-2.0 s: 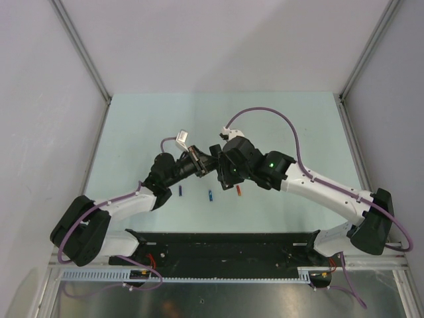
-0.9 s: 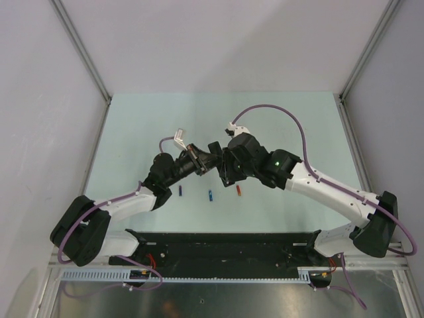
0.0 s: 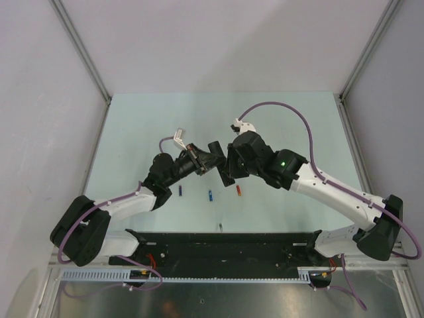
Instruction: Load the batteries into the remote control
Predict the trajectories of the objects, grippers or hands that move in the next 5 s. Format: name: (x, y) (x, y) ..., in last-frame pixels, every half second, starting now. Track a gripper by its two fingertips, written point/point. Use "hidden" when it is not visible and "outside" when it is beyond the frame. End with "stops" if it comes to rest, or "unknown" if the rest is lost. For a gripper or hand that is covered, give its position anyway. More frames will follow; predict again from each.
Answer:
black remote control: (221, 164) (213, 161) (201, 158) (195, 166) (189, 175) (187, 176) stops
black and silver battery: (221, 227) (222, 254) stops
robot's left gripper: (225, 158)/(225, 157) (218, 152)/(219, 151) (203, 151)/(203, 151) (193, 160)/(193, 160) (189, 168)/(189, 168) (189, 170)/(189, 170) (185, 166)/(186, 166) stops
robot's right gripper: (225, 169)/(227, 168) (235, 164)/(241, 163) (232, 210)/(242, 207) (227, 209)/(239, 207) (226, 194)/(242, 193) (223, 234)/(236, 231) (217, 251)/(227, 249) (218, 252)/(226, 250) (219, 252)/(226, 251) (220, 254)/(225, 253) (222, 253)/(222, 253)

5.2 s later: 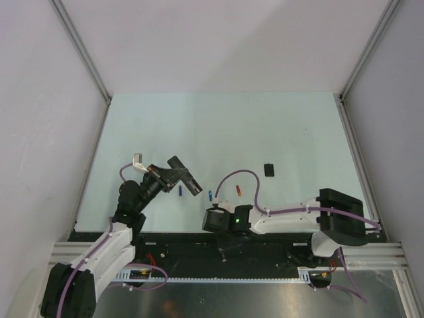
black remote control: (185, 176) (197, 169) (212, 168) (219, 166) stops
black and silver battery: (223, 255) (222, 212) (225, 178) (225, 179) stops
robot's left gripper: (186, 169)/(186, 168) (196, 166)/(196, 166) (215, 162)/(216, 161) (225, 160)/(225, 160) (227, 159)/(227, 158) (227, 159)/(227, 158) (228, 160)/(228, 159) (229, 161)/(229, 161) (227, 161)/(227, 161) stops
robot's right gripper: (222, 249)/(222, 249) (223, 198)/(223, 198) (225, 170)/(225, 170) (224, 166)/(224, 166) (226, 167)/(226, 167) (226, 169)/(226, 169) (227, 174)/(227, 174) (226, 177)/(226, 177) (225, 177)/(225, 177) stops

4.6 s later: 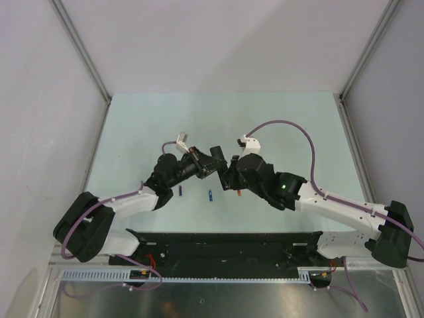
black remote control: (221, 168) (220, 168) (220, 166) (220, 165) (220, 162) (219, 158) (215, 166) (214, 171) (215, 175) stops
black and silver battery: (225, 182) (225, 182) hidden hidden hidden (227, 170) (221, 179) (219, 185) (219, 189) stops
robot's left gripper: (225, 161)/(226, 160) (225, 160)/(225, 160) (225, 160)/(225, 160) (224, 158)/(224, 158) (224, 155)/(224, 154) (223, 151)/(223, 150) (217, 158)/(217, 158) (218, 169)/(218, 168) stops
robot's right gripper: (223, 177)/(223, 177) (221, 177)/(223, 177) (220, 178)/(223, 177) (218, 178)/(225, 177) (217, 176)/(229, 175) (227, 172)/(241, 172) (241, 164)/(255, 164) (229, 180)/(240, 182) (214, 189)/(222, 189) (213, 188)/(218, 189) (211, 187)/(219, 188)

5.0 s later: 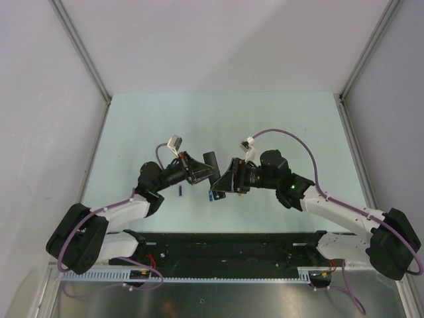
black remote control: (215, 176) (209, 179) (202, 187) (200, 189) (198, 189) (195, 190) (195, 192) (194, 192) (193, 192) (193, 192) (195, 187)
black and silver battery: (218, 189) (213, 193) (206, 202) (205, 204) (202, 204) (201, 205) (200, 206) (199, 207) (198, 207) (198, 207) (200, 201)
robot's left gripper: (219, 169)/(219, 168) (213, 171)/(213, 171) (205, 180)/(205, 180) (203, 182)/(203, 182) (201, 182)/(201, 182) (199, 183)/(199, 183) stops
robot's right gripper: (211, 187)/(219, 187) (235, 174)/(245, 175) (242, 188)/(249, 188) (237, 185)/(244, 184) (216, 190)/(226, 188) (208, 192)/(216, 190) (209, 199)/(216, 196) (209, 198)/(215, 197) (209, 198)/(214, 197) (211, 199)/(212, 198) (221, 198)/(221, 198)

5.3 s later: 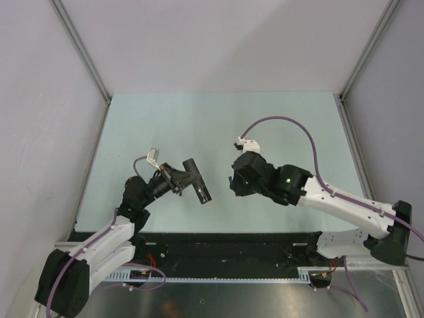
black remote control: (197, 181) (206, 180) (209, 181) (209, 182) (211, 182) (213, 181) (216, 179) stops
black and silver battery: (203, 195) (211, 194) (213, 195) (213, 196) (215, 196) (217, 195) (220, 193) stops
blue battery: (231, 182) (224, 193) (217, 195) (216, 195) (217, 194) (219, 193) (222, 191) (224, 191) stops
robot's left gripper: (200, 174)/(200, 174) (210, 174)/(210, 174) (213, 175)/(213, 175) (214, 176)/(214, 176) (213, 176)/(214, 176) (216, 175)/(216, 175) (220, 173)/(221, 172) stops
robot's right gripper: (233, 186)/(233, 186) (226, 196)/(226, 196) (220, 202)/(220, 202) (220, 200)/(220, 200) (220, 199)/(220, 199) (222, 197)/(222, 197) (226, 193)/(226, 193) (228, 195)/(228, 195) (229, 194)/(229, 194) (228, 193)/(228, 193) (227, 192)/(230, 191)

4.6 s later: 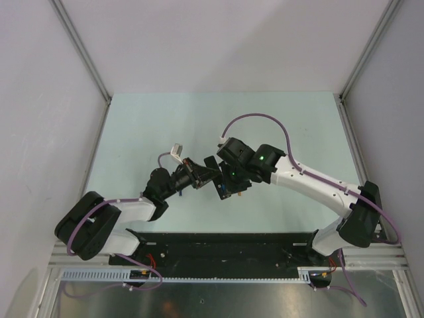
robot's right gripper: (227, 193)/(228, 192) (227, 191)/(231, 190) (225, 187)/(234, 186) (222, 178)/(233, 176) (224, 182)/(239, 180) (222, 194)/(234, 192) (221, 196)/(230, 195) (223, 198)/(231, 196) (223, 197)/(229, 195) (222, 196)/(226, 195) (221, 195)/(223, 195)

